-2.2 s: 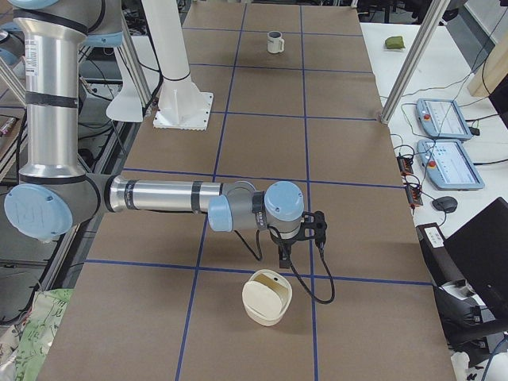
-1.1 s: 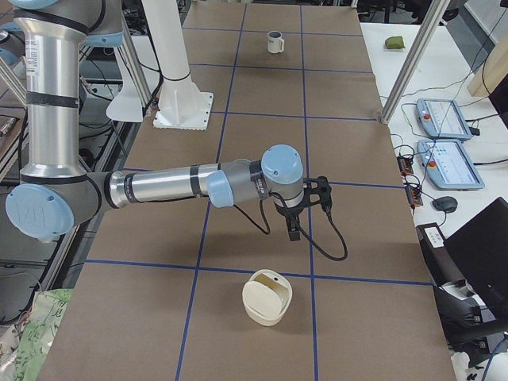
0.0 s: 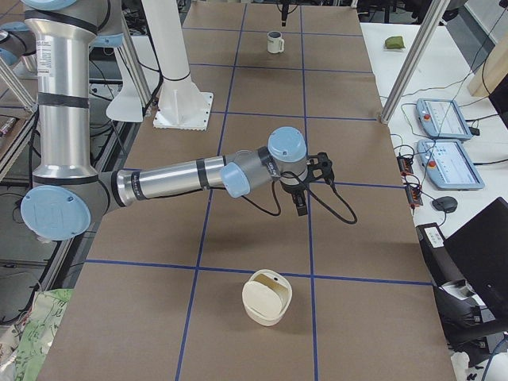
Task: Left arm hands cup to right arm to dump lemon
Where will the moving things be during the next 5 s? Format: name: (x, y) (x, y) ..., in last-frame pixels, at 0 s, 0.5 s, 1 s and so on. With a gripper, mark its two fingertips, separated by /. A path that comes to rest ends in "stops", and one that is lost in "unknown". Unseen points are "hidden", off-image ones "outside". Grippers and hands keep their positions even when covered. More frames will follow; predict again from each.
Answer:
white mug: (275, 42) (275, 42) (275, 42) (275, 42) (276, 42) (289, 41) (302, 40) (311, 46) (315, 59) (316, 63) (317, 67)
robot's left gripper: (286, 24)/(284, 31) (283, 30)/(279, 37) (281, 34)/(278, 40) (279, 38)/(277, 41) (278, 37)/(278, 37) (291, 28)/(291, 28) (302, 29)/(303, 29) (308, 42)/(309, 42) (309, 55)/(309, 55) (311, 59)/(312, 59) (311, 63)/(312, 63)
robot's right gripper: (295, 185)/(302, 210) (296, 182)/(304, 206) (296, 179)/(303, 203) (295, 177)/(303, 201) (296, 173)/(305, 196) (302, 162)/(313, 184) (319, 131)/(331, 150) (319, 102)/(330, 117) (310, 78)/(321, 90) (299, 67)/(310, 77) (289, 70)/(301, 77)

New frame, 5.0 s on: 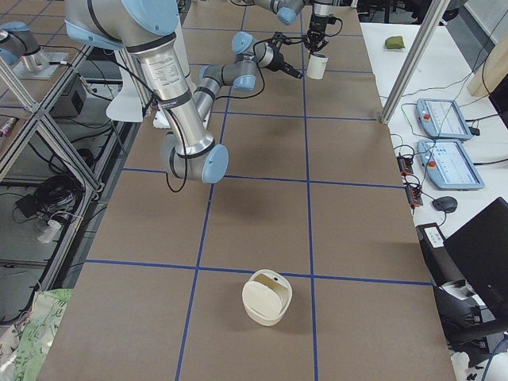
white mug: (317, 67) (312, 69) (308, 71) (303, 74) (298, 76) (294, 77) (293, 76) stops
robot's left gripper: (311, 63)/(312, 63) (308, 68)/(308, 68) (302, 68)/(303, 68) (298, 69)/(298, 69) (292, 72)/(292, 72) (290, 71)/(290, 71) (289, 70)/(290, 71) stops

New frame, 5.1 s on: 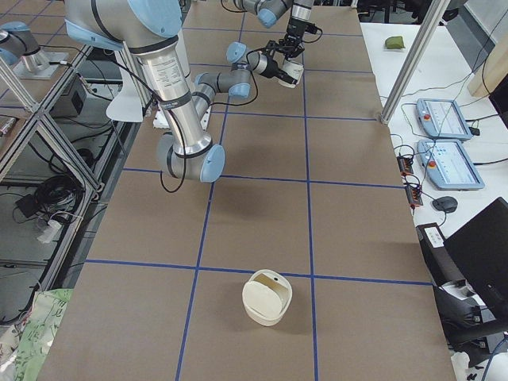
white mug: (291, 74) (290, 73) (290, 72) (294, 77) (300, 82) (299, 102) (296, 131) (292, 159) (286, 190) (281, 221) (277, 234)
robot's left gripper: (286, 68)/(286, 68) (286, 68)/(286, 68) (285, 67)/(286, 67) (280, 62)/(290, 66) (286, 59)/(300, 63) (293, 59)/(306, 64) (301, 57)/(311, 62) (307, 53)/(315, 59) stops
robot's right gripper: (286, 75)/(297, 83) (286, 75)/(297, 82) (287, 75)/(296, 82) (287, 74)/(296, 81) (293, 76)/(301, 85) (307, 102)/(312, 115) (299, 133)/(303, 149) (288, 164)/(290, 184) (285, 196)/(284, 221) (281, 209)/(277, 234) (276, 217)/(271, 240)

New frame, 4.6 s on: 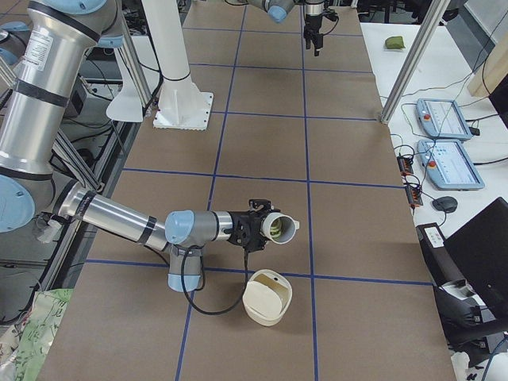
white mug: (279, 227) (276, 236) (273, 245) (273, 250) (279, 246) (278, 248) (274, 252) (269, 256) (271, 251) (273, 244) (277, 235)
robot's left gripper: (309, 52)/(317, 58) (309, 52)/(317, 58) (310, 52)/(317, 58) (312, 50)/(319, 56) (313, 49)/(321, 54) (315, 47)/(322, 53) stops
robot's right gripper: (280, 212)/(276, 237) (275, 220)/(269, 242) (275, 230)/(267, 249) (282, 238)/(272, 250) (292, 238)/(280, 243) (294, 238)/(281, 237) (286, 244)/(274, 239) (282, 252)/(270, 245) (282, 245)/(271, 242) (281, 232)/(272, 241) (275, 218)/(270, 238)

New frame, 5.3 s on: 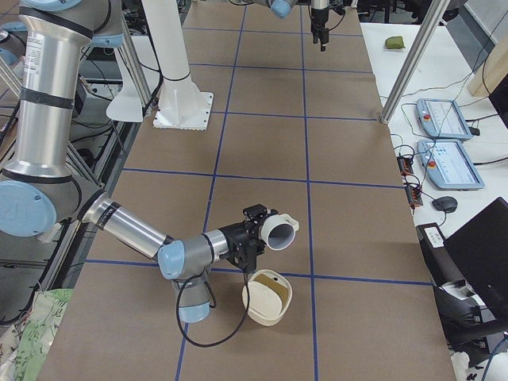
white mug: (279, 231) (304, 210) (332, 188) (355, 155) (349, 131) (330, 107) (313, 91) (307, 85) (304, 82) (301, 79) (301, 79)
robot's left gripper: (317, 46)/(323, 53) (316, 47)/(323, 54) (316, 49)/(323, 56) (316, 49)/(323, 56) (315, 50)/(322, 57) (314, 50)/(321, 57) (310, 52)/(316, 56) (307, 57)/(315, 59) (303, 62)/(311, 63) (300, 66)/(307, 67) (297, 71)/(302, 72)
robot's right gripper: (277, 213)/(275, 236) (299, 194)/(300, 220) (327, 176)/(331, 201) (348, 151)/(354, 170) (343, 128)/(351, 140) (326, 110)/(333, 117) (311, 94)/(318, 99) (302, 87)/(308, 91) (300, 86)/(306, 89) stops

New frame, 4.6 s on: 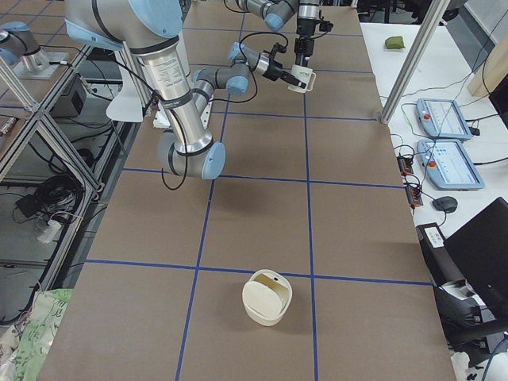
white mug: (301, 79) (301, 79) (301, 79) (301, 79) (301, 79) (301, 79) (301, 78) (302, 78) (316, 63) (331, 48) (343, 36)
robot's left gripper: (299, 67)/(306, 68) (297, 72)/(302, 73) (298, 73)/(300, 74) (297, 74)/(299, 75) (296, 76)/(298, 77) (296, 76)/(298, 77) (297, 76)/(297, 76) (298, 75)/(298, 75) (314, 63)/(314, 63) (332, 48)/(332, 48) (338, 29)/(339, 30)
robot's right gripper: (300, 84)/(306, 87) (300, 83)/(306, 86) (300, 83)/(306, 87) (300, 83)/(306, 87) (300, 83)/(305, 87) (300, 84)/(306, 87) (300, 84)/(306, 87) (299, 84)/(305, 88) (299, 83)/(305, 87) (303, 79)/(309, 86) (317, 84)/(324, 97)

